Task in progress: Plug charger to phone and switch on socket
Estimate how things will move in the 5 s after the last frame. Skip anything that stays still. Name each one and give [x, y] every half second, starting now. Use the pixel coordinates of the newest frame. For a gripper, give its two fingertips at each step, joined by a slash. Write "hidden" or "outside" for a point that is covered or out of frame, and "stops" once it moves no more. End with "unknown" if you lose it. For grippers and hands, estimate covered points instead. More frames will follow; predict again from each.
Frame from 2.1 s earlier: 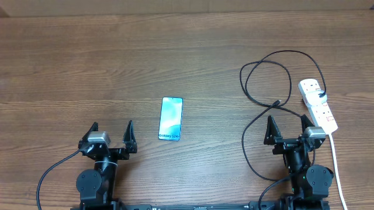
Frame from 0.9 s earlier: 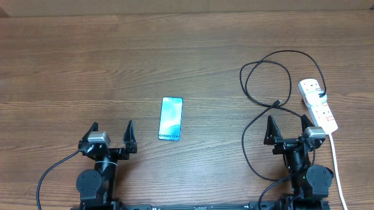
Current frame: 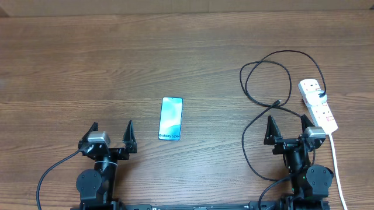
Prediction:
robot's left gripper: [98, 124]/[128, 123] [100, 128]/[130, 127] [97, 121]/[128, 120] [99, 106]/[130, 106] [120, 95]/[152, 100] [128, 96]/[158, 102] [128, 95]/[158, 101] [131, 86]/[160, 90] [137, 84]/[165, 89] [135, 86]/[165, 88] [150, 99]/[179, 102]

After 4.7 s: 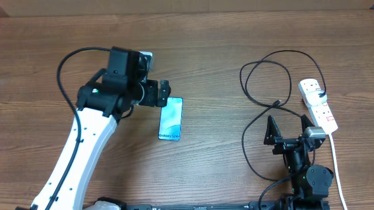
robot's left gripper: [138, 88]/[168, 91] [152, 103]/[181, 106] [153, 103]/[182, 105] [154, 102]/[182, 105] [151, 104]/[180, 106] [155, 110]/[183, 113] [156, 110]/[183, 113] [156, 117]/[182, 121] [161, 120]/[182, 122] [163, 121]/[180, 123] [164, 112]/[181, 114]

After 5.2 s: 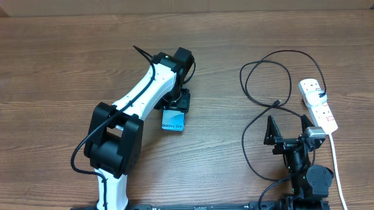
Galaxy smartphone: [174, 108] [174, 107] [174, 113] [182, 114] [184, 113] [185, 109] [184, 108] [185, 106] [186, 101] [182, 94] [177, 87]
robot's left gripper: [165, 110]/[182, 112] [165, 111]/[183, 112] [165, 118]/[183, 114] [175, 118]/[191, 111] [177, 117]/[193, 109] [177, 113]/[193, 106] [177, 112]/[192, 106] [177, 111]/[193, 105] [179, 105]/[194, 99] [180, 97]/[194, 87] [172, 92]/[186, 81]
robot's right gripper: [271, 117]/[301, 116] [271, 117]/[301, 116] [271, 117]/[301, 116] [271, 117]/[301, 116] [271, 117]/[301, 116] [261, 121]/[288, 116] [250, 129]/[269, 125] [249, 122]/[268, 131] [221, 139]/[239, 150] [217, 126]/[238, 139] [198, 107]/[219, 112]

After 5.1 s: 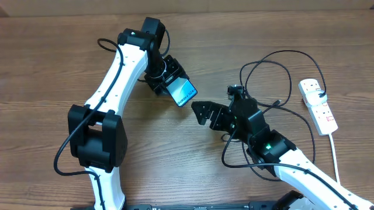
Galaxy smartphone: [176, 85] [180, 84] [184, 85] [189, 87] [190, 88] [191, 98] [191, 98] [190, 96] [185, 99] [181, 100] [184, 97]
robot's left gripper: [172, 92]/[185, 80] [177, 91]/[189, 78] [181, 92]/[193, 80] [185, 93]/[198, 81] [186, 94]/[199, 81] [181, 94]/[197, 80] [156, 87]/[173, 72] [126, 85]/[146, 73] [96, 108]/[131, 105] [105, 131]/[133, 118] [148, 126]/[158, 108]
robot's right gripper: [194, 105]/[215, 109] [185, 95]/[201, 97] [186, 89]/[196, 91] [191, 89]/[196, 91] [194, 92]/[196, 93] [196, 96]/[196, 96] [197, 98]/[197, 98] [202, 95]/[202, 95] [197, 99]/[197, 99] [194, 99]/[194, 99] [198, 97]/[198, 97]

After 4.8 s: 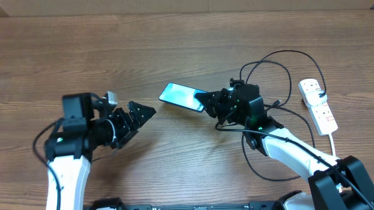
Galaxy smartphone: [183, 97] [185, 96] [173, 99] [166, 101] [162, 106] [160, 105] [158, 106] [159, 109] [165, 112] [170, 112] [175, 112]
robot's left gripper: [139, 130]/[153, 112] [158, 125]/[165, 109] [156, 126]/[164, 101] [153, 112]/[157, 97] [155, 108]/[157, 99] [154, 105]/[155, 100] [154, 101]/[154, 101] [151, 109]/[151, 109] [166, 105]/[166, 105] [173, 105]/[173, 105] [173, 105]/[174, 105]
robot's right gripper: [197, 97]/[197, 97] [198, 96]/[198, 96] [186, 100]/[186, 100] [178, 104]/[178, 104] [174, 108]/[174, 108] [172, 108]/[172, 108] [172, 108]/[172, 114] [189, 101]/[201, 115] [259, 91]/[274, 107] [260, 108]/[271, 117] [262, 118]/[262, 118]

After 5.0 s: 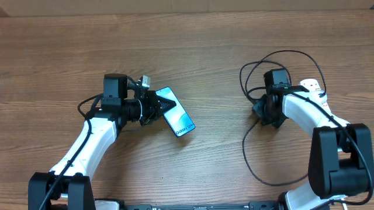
Galaxy smartphone: [175, 112] [175, 112] [175, 112] [175, 112] [175, 112] [175, 112] [175, 113] [177, 110] [169, 94] stops
black charger cable: [275, 107] [274, 107] [272, 108] [271, 109] [271, 109] [271, 109] [271, 109] [272, 109] [269, 112] stops
robot's left gripper: [173, 105]/[174, 105] [173, 105]/[173, 105] [173, 105]/[174, 105] [173, 105]/[174, 105] [173, 105]/[173, 105] [173, 105]/[173, 105] [174, 106]/[174, 106] [177, 102]/[177, 102] [171, 88]/[171, 88] stops
robot's right gripper: [262, 118]/[262, 118] [239, 119]/[252, 125] [231, 112]/[251, 120] [230, 113]/[251, 128] [221, 105]/[242, 114] [223, 108]/[236, 112] [226, 112]/[226, 112] [229, 115]/[229, 115] [209, 134]/[209, 134] [196, 134]/[196, 134] [193, 132]/[193, 132]

